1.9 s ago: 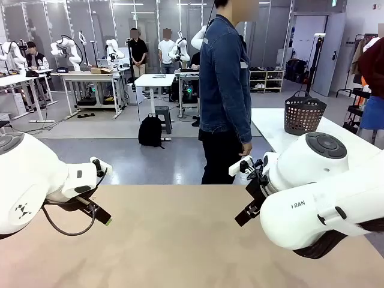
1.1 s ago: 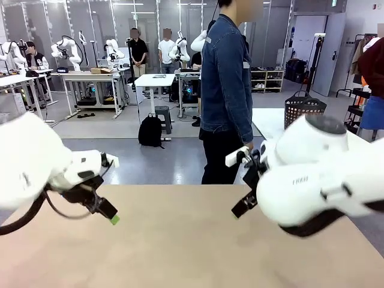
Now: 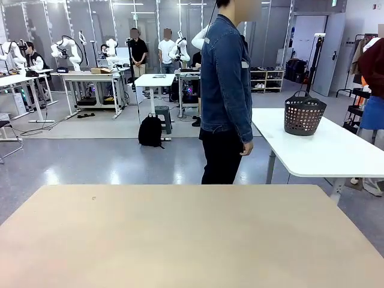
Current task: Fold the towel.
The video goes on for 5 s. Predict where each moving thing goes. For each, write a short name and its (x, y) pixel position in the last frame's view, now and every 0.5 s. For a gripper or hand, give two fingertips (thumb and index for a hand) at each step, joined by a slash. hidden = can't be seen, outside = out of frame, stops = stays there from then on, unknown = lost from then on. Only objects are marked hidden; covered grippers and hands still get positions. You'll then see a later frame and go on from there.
black perforated basket: (304, 115) (304, 115) (304, 115) (304, 115) (296, 118) (288, 120) (259, 134) (226, 150) (260, 172) (281, 181) (275, 180)
pink towel: (303, 119) (303, 119) (303, 119) (303, 119) (296, 121) (289, 124) (260, 136) (226, 151) (258, 172) (278, 184) (271, 190)
hand on the left: (250, 153)/(241, 155) (249, 153)/(240, 155) (262, 142)/(256, 145) (293, 114)/(296, 121) (282, 114)/(287, 123) (270, 113)/(278, 126) (237, 118)/(245, 126) (199, 124)/(206, 126) (231, 133)/(238, 129) (272, 156)/(286, 157) (273, 177)/(282, 181)
hand on the right: outside outside outside (280, 96)/(279, 104) (276, 101)/(274, 108) (272, 105)/(269, 111) (256, 114)/(258, 119) (238, 124)/(244, 127) (270, 141)/(273, 143) outside (289, 149)/(287, 156)
robot's right gripper: (377, 188)/outside outside stops

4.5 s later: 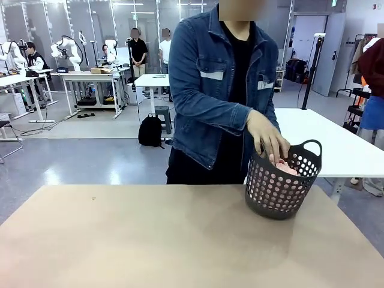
pink towel: (278, 184) (271, 190) (238, 194) (198, 199) (166, 204) (166, 206) (174, 198) (182, 190) (191, 182) stops
hand on the left: (272, 156)/(286, 157) (273, 177)/(282, 181) (240, 181)/(242, 189) (198, 180)/(192, 192) (166, 179)/(154, 189) (206, 182)/(199, 191) (200, 161)/(196, 169) (195, 140)/(192, 148) (190, 119)/(188, 127) (177, 121)/(180, 130) (159, 128)/(165, 138)
hand on the right: outside (289, 149)/(287, 156) (294, 150)/(293, 157) (301, 152)/(300, 159) (307, 150)/(311, 154) (239, 118)/(241, 124) (224, 116)/(226, 123) (210, 115)/(211, 122) (196, 113)/(196, 121) (209, 125)/(203, 137) (219, 132)/(211, 144)

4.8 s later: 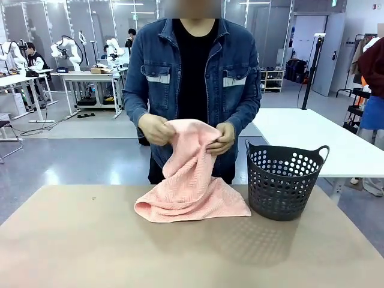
pink towel: (191, 180) (188, 182) (181, 182) (172, 179) (171, 179) (174, 179) stops
hand on the left: (169, 122)/(175, 133) (143, 137)/(149, 147) (119, 142)/(125, 153) (98, 129)/(104, 142) (92, 122)/(99, 136) (99, 120)/(102, 136) (103, 119)/(104, 136) (105, 120)/(105, 137) stops
hand on the right: (217, 131)/(208, 146) (221, 134)/(216, 142) (225, 135)/(222, 141) (232, 125)/(226, 135) (235, 119)/(233, 130) (239, 120)/(236, 131) (242, 121)/(239, 132) (243, 122)/(241, 133) stops
robot's left gripper: outside outside outside outside outside outside outside outside outside outside (20, 105)/(42, 79)
robot's right gripper: outside outside outside outside outside outside outside (378, 95)/outside (359, 107)/(383, 131) (360, 102)/outside (302, 82)/(320, 103)

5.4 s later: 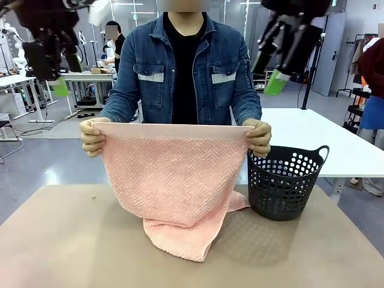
pink towel: (176, 181) (175, 180) (175, 179) (175, 178) (175, 177) (175, 177) (175, 176) (175, 176) (175, 176) (175, 176) (174, 173)
hand on the left: (107, 121)/(106, 137) (103, 120)/(104, 135) (99, 120)/(103, 133) (98, 119)/(102, 131) (97, 119)/(101, 130) (97, 119)/(102, 131) (98, 119)/(102, 131) (95, 124)/(101, 140) outside outside outside
hand on the right: (247, 124)/(245, 134) (247, 122)/(246, 132) (248, 120)/(247, 130) (250, 118)/(248, 127) (249, 117)/(247, 124) (249, 117)/(246, 124) (248, 116)/(245, 123) (247, 115)/(252, 128) outside (234, 187)/(237, 193) outside
robot's left gripper: (62, 95)/(77, 73) (90, 110)/(102, 90) (104, 126)/(113, 105) (114, 140)/(122, 121) (119, 138)/(120, 137) stops
robot's right gripper: (259, 76)/(271, 94) (233, 91)/(241, 108) (228, 110)/(233, 126) (224, 125)/(227, 140) (223, 140)/(224, 142) (224, 138)/(224, 143) (224, 139)/(224, 140) stops

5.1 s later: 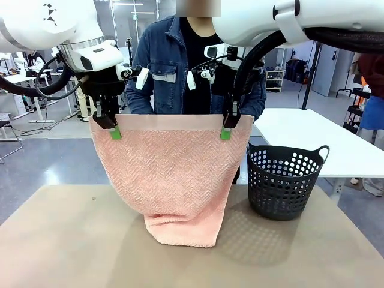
pink towel: (173, 172) (173, 170) (173, 169) (176, 153) (175, 152) (172, 162) stops
hand on the left: outside outside (157, 117)/(152, 125) (133, 93)/(129, 103) (116, 92)/(111, 101) (99, 108)/(89, 118) (95, 114)/(86, 128) (96, 116)/(98, 126) (95, 116)/(97, 125) (96, 114)/(98, 125) (96, 111)/(99, 123)
hand on the right: outside (201, 114)/(203, 122) (235, 114)/(239, 122) (236, 92)/(239, 103) (240, 92)/(240, 102) (245, 108)/(244, 120) (247, 115)/(247, 129) (244, 113)/(240, 124) (244, 113)/(239, 124) (244, 112)/(239, 123) (242, 110)/(237, 120)
robot's left gripper: (118, 138)/(118, 138) (118, 138)/(118, 138) (118, 138)/(118, 138) (118, 138)/(118, 138) (118, 138)/(118, 138) (118, 138)/(118, 138) (118, 138)/(118, 138) (118, 138)/(118, 138) (118, 139)/(119, 137) (112, 141)/(120, 125) (106, 117)/(113, 98)
robot's right gripper: (224, 139)/(224, 139) (224, 139)/(224, 139) (224, 139)/(224, 139) (224, 139)/(224, 139) (224, 139)/(224, 139) (224, 139)/(224, 139) (224, 139)/(224, 139) (224, 139)/(224, 139) (224, 138)/(224, 140) (225, 126)/(227, 141) (230, 101)/(231, 119)

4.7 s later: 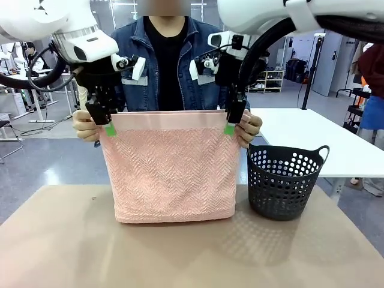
pink towel: (171, 164) (170, 162) (170, 161) (170, 158) (170, 157) (171, 157) (172, 157) (172, 157) (172, 157) (172, 151) (172, 145)
hand on the left: (96, 113)/(98, 125) (96, 110)/(99, 122) (96, 107)/(98, 118) (94, 105)/(97, 114) (95, 103)/(97, 112) (96, 103)/(99, 111) (98, 104)/(101, 113) (113, 143)/(119, 153) (124, 190)/(129, 198) (127, 185)/(134, 194) outside
hand on the right: (244, 112)/(239, 122) (241, 109)/(236, 118) (242, 108)/(236, 115) (244, 105)/(239, 112) (245, 104)/(240, 111) (246, 103)/(241, 110) (246, 106)/(240, 113) (230, 148)/(223, 157) (229, 187)/(223, 198) (230, 185)/(226, 195) (236, 145)/(233, 155)
robot's left gripper: (110, 135)/(118, 117) (103, 105)/(108, 82) (107, 113)/(113, 90) (115, 121)/(120, 101) (120, 127)/(121, 122) (119, 125)/(120, 124) stops
robot's right gripper: (227, 124)/(228, 134) (231, 91)/(233, 110) (227, 96)/(229, 116) (220, 104)/(223, 121) (219, 123)/(220, 129) (220, 125)/(221, 127) stops

